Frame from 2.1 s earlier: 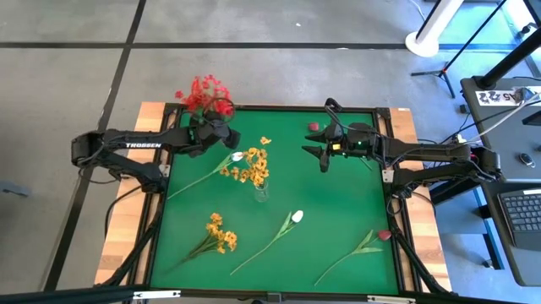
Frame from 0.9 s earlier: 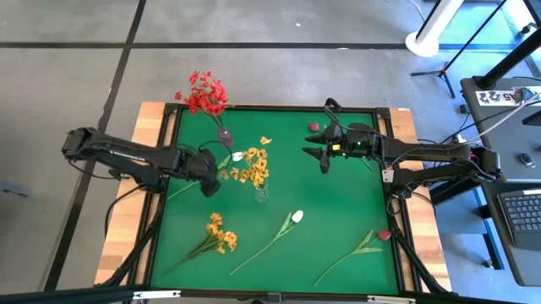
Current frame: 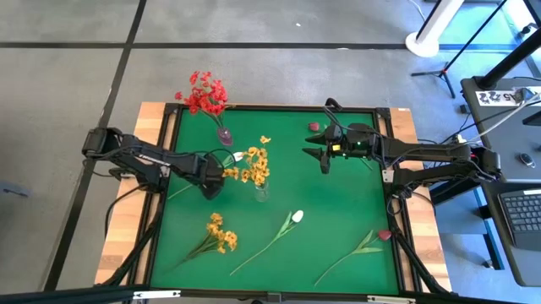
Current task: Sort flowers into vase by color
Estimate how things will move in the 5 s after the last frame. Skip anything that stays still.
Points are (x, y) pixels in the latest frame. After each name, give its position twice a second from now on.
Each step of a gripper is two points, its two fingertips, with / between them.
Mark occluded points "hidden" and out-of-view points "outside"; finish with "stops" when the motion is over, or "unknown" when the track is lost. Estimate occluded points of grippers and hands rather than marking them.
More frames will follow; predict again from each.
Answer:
white tulip: (213, 172) (211, 172) (214, 152) (221, 137) (244, 144) (268, 152) (274, 152) stops
robot's left gripper: (199, 175)/(205, 181) (205, 179)/(205, 179) (211, 175)/(211, 175) (217, 156)/(217, 156) (240, 178)/(240, 178) (269, 178)/(269, 178) stops
robot's right gripper: (303, 149)/(305, 141) (303, 150)/(305, 141) (302, 151)/(304, 143) (302, 161)/(299, 151) (306, 174)/(302, 163) (298, 184)/(295, 172) (276, 195)/(272, 182) (269, 193)/(266, 183) (268, 189)/(267, 187) (269, 193)/(266, 181) (261, 193)/(259, 185)

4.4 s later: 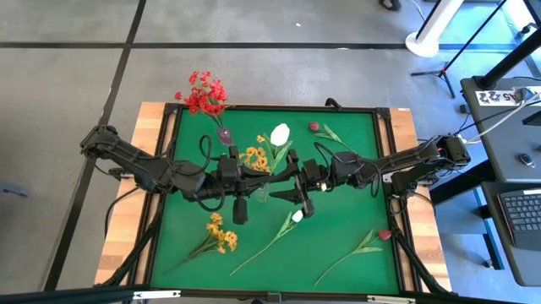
white tulip: (276, 151) (277, 153) (278, 155) (289, 155) (305, 155) (318, 155) (292, 159) (278, 164) (273, 173) (272, 179) (274, 180)
robot's left gripper: (273, 176)/(273, 176) (273, 175)/(273, 175) (273, 177)/(273, 177) (268, 177)/(270, 181) (229, 180)/(233, 190) (223, 189)/(228, 197) (224, 191)/(228, 198) (224, 191)/(228, 198) (225, 191)/(228, 198) (225, 192)/(229, 200) (226, 198)/(229, 206)
robot's right gripper: (269, 194)/(266, 182) (263, 192)/(261, 184) (260, 189)/(260, 188) (266, 183)/(266, 183) (283, 179)/(283, 179) (285, 172)/(285, 172) (269, 176)/(269, 176) (263, 178)/(263, 177) (261, 181)/(261, 180) (264, 187)/(265, 177) (283, 190)/(283, 172)

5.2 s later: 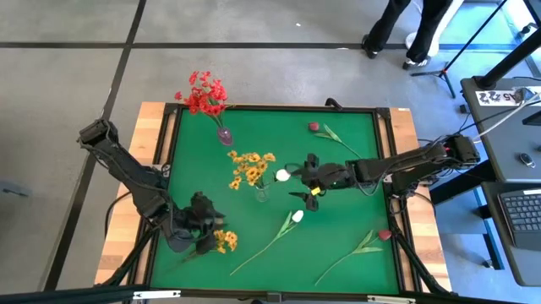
white tulip: (274, 180) (273, 184) (272, 189) (271, 191) (271, 191) (271, 191) hidden hidden hidden (277, 187) (276, 187)
yellow flower bunch: (210, 241) (210, 241) (210, 241) (216, 233) (226, 223) (249, 213) (287, 173) (288, 172) (289, 171) (304, 160) (316, 144)
robot's left gripper: (224, 218)/(226, 226) (195, 244)/(198, 251) (193, 249)/(196, 256) (199, 242)/(199, 243) (215, 238)/(216, 238) (253, 214)/(254, 215) (291, 192)/(291, 193) (292, 191)/(292, 192) (288, 187)/(288, 188) (265, 171)/(270, 185) (213, 172)/(220, 186)
robot's right gripper: (290, 194)/(291, 176) (297, 200)/(299, 181) (296, 199)/(298, 181) (297, 210)/(297, 190) (309, 217)/(306, 195) (306, 219)/(302, 194) (306, 212)/(301, 186) (278, 202)/(275, 180) (278, 193)/(278, 192) (289, 175)/(289, 174) (313, 155)/(313, 153)

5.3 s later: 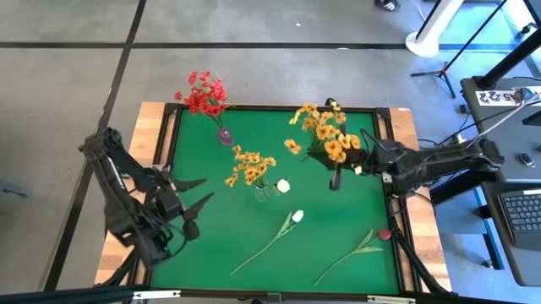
white tulip: (276, 187) (276, 187) (276, 187) (268, 191) stops
yellow flower bunch: (321, 134) (307, 139) (294, 144) (281, 152) (276, 162) (272, 174) stops
white tulip: (276, 237) (276, 237) (276, 237) (276, 237) (276, 237) (276, 237) (276, 237) (276, 237) (276, 237) (275, 235) (276, 224)
robot's left gripper: (207, 180)/(214, 192) (213, 192)/(217, 198) (239, 234)/(239, 241) (248, 221)/(248, 227) (249, 219)/(249, 224) (249, 218)/(249, 224) (249, 218)/(249, 224) (249, 237)/(249, 242) (265, 238)/(267, 251) (263, 233)/(267, 244) (259, 240)/(259, 240)
robot's right gripper: (307, 152)/(308, 150) (295, 158)/(295, 156) (280, 164)/(280, 163) (269, 175)/(269, 173) (267, 176)/(266, 173) (274, 184)/(271, 171) (286, 185)/(283, 167) (312, 179)/(312, 162) (316, 176)/(317, 158) (316, 176)/(318, 159) (317, 171)/(319, 154)

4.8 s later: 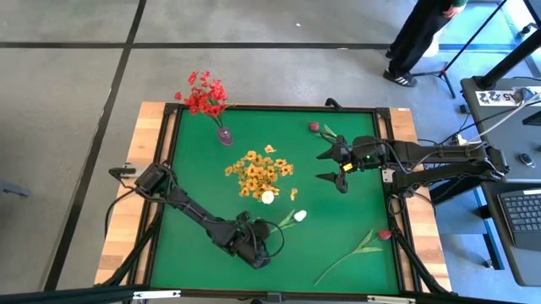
white tulip: (274, 232) (280, 210) (286, 189) (293, 172) (297, 166) (300, 157) (314, 150) (329, 142) (335, 141) (306, 165) (298, 170)
robot's left gripper: (263, 236)/(263, 236) (252, 245)/(252, 246) (250, 215)/(250, 215) (277, 184)/(277, 184) (277, 183)/(277, 183) (279, 174)/(279, 174) (271, 174)/(272, 178) (236, 171)/(239, 183) (222, 173)/(226, 184) (217, 175)/(220, 180) (220, 182)/(221, 184)
robot's right gripper: (316, 176)/(317, 159) (322, 167)/(324, 149) (326, 185)/(317, 162) (298, 185)/(292, 161) (289, 187)/(283, 164) (285, 175)/(283, 166) (289, 166)/(289, 165) (321, 147)/(321, 147) (331, 140)/(331, 139) (300, 173)/(300, 173) (287, 178)/(287, 177)

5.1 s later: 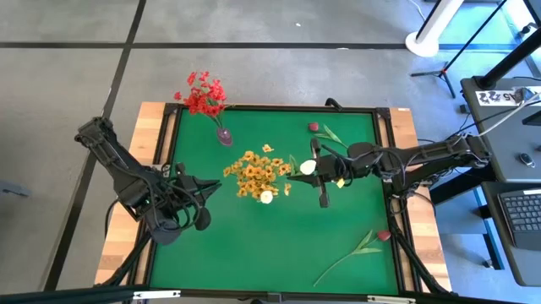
white tulip: (296, 171) (286, 175) (276, 179) (275, 179) (278, 180) (284, 183) (288, 182) stops
robot's right gripper: (287, 177)/(287, 177) (280, 178)/(280, 178) (272, 185)/(272, 184) (271, 187)/(271, 186) (274, 192)/(272, 177) (283, 193)/(280, 168) (291, 183)/(290, 157) (317, 149)/(325, 123) (345, 168)/(352, 147) (335, 153)/(346, 141) (333, 144)/(342, 134)

